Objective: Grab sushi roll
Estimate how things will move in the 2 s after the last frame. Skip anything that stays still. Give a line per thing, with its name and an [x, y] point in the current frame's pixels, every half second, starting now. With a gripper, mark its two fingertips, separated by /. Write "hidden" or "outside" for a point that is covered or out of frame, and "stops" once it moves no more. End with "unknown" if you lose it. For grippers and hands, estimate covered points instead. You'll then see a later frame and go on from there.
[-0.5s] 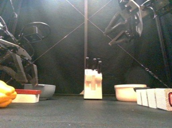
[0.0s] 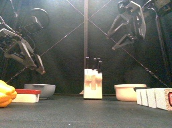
left gripper: [34, 68]/[43, 74] [38, 63]/[47, 69] [37, 63]/[48, 68] [37, 63]/[48, 69] [37, 65]/[47, 70]
right gripper: [107, 38]/[113, 49] [116, 41]/[128, 56] [129, 51]/[147, 63] [143, 74]/[164, 80] [142, 90]/[165, 94]

